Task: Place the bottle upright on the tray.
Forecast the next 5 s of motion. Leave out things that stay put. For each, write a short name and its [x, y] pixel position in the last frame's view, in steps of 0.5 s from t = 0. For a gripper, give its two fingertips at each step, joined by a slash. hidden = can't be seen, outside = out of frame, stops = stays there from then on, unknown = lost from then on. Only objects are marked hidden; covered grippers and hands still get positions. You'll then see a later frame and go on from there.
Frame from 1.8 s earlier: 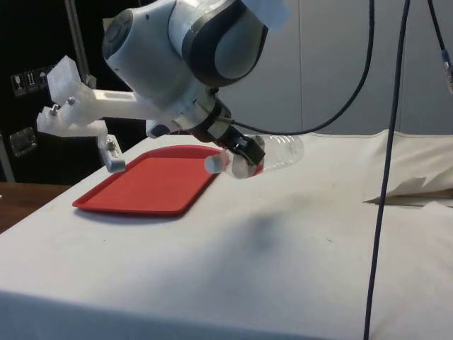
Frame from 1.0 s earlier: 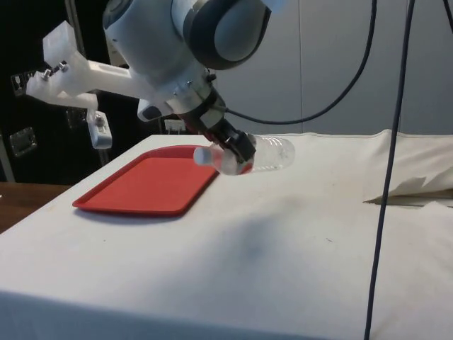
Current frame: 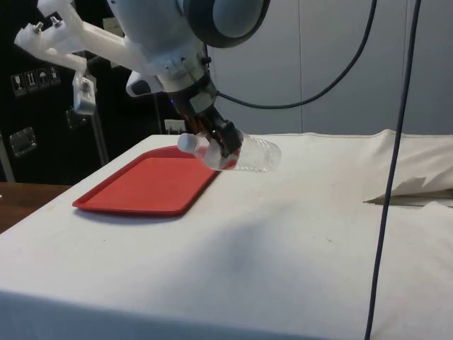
clear plastic water bottle: [234, 152] [226, 154] [215, 159] [211, 154] [206, 149] [203, 143] [201, 134] [195, 126] [189, 119] [183, 114] [177, 111]
black two-finger gripper: [226, 157]/[225, 150] [217, 157]/[217, 150] [206, 160]/[207, 153] [202, 154]/[204, 148] [198, 149]/[200, 143] [195, 141]/[197, 136] [193, 132]/[195, 127] [188, 122]/[190, 117] [182, 115]/[183, 110] [176, 109]/[177, 105] [171, 104]/[171, 100]

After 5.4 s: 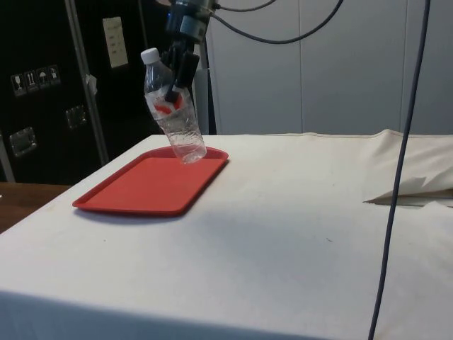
clear plastic water bottle: [173, 109] [167, 105] [165, 105] [162, 105] [153, 108] [140, 111] [137, 113] [137, 113] [135, 113] [139, 118] [141, 123]
black two-finger gripper: [169, 101]/[168, 98] [163, 96]/[161, 93] [161, 97]/[159, 93] [159, 97]/[156, 93] [150, 101]/[148, 97] [137, 103]/[135, 99] [135, 105]/[133, 101] [135, 106]/[133, 102] [134, 106]/[132, 102] [138, 110]/[135, 106] [140, 115]/[137, 111]

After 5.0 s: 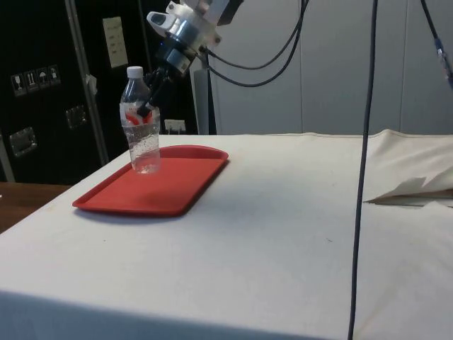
clear plastic water bottle: [141, 123] [137, 126] [139, 130] [141, 135] [143, 138] [144, 140] stops
black two-finger gripper: [140, 115]/[137, 111] [137, 118]/[134, 113] [138, 123]/[135, 118] [140, 128]/[137, 124] [142, 131]/[138, 127] [143, 133]/[139, 129] stops

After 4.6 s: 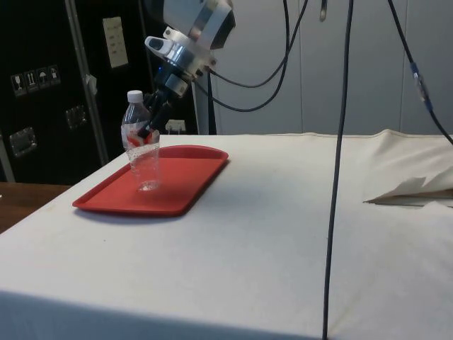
clear plastic water bottle: [142, 143] [142, 143] [142, 144] [141, 144] [139, 143] [141, 143] [144, 141] stops
black two-finger gripper: [141, 136]/[137, 132] [141, 136]/[137, 132] [141, 137]/[137, 132] [140, 137]/[137, 132] [139, 136]/[135, 132] [140, 136]/[137, 132] [144, 134]/[140, 130] [147, 132]/[143, 128] stops

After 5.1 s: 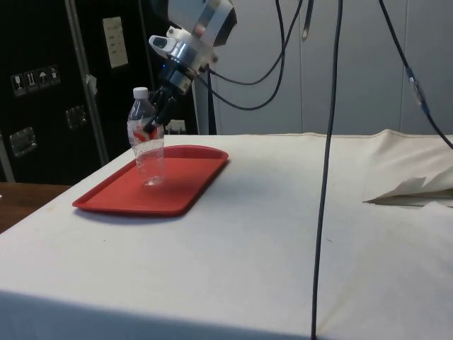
black two-finger gripper: [147, 131]/[142, 127] [147, 131]/[142, 127] [147, 132]/[143, 128] [147, 132]/[143, 128] [149, 133]/[141, 125] [153, 133]/[137, 118] [152, 129]/[134, 112] [150, 122]/[133, 106] [148, 111]/[130, 95] [145, 102]/[127, 86] [143, 92]/[125, 78]

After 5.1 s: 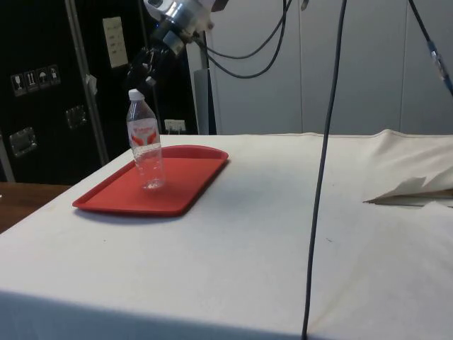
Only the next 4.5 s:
black two-finger gripper: [142, 90]/[125, 76] [141, 83]/[123, 72] [142, 81]/[121, 70] [148, 82]/[123, 72] [153, 84]/[126, 74] [159, 85]/[128, 76] [165, 88]/[132, 79] [171, 89]/[137, 81] [176, 89]/[142, 82] [181, 89]/[146, 83]

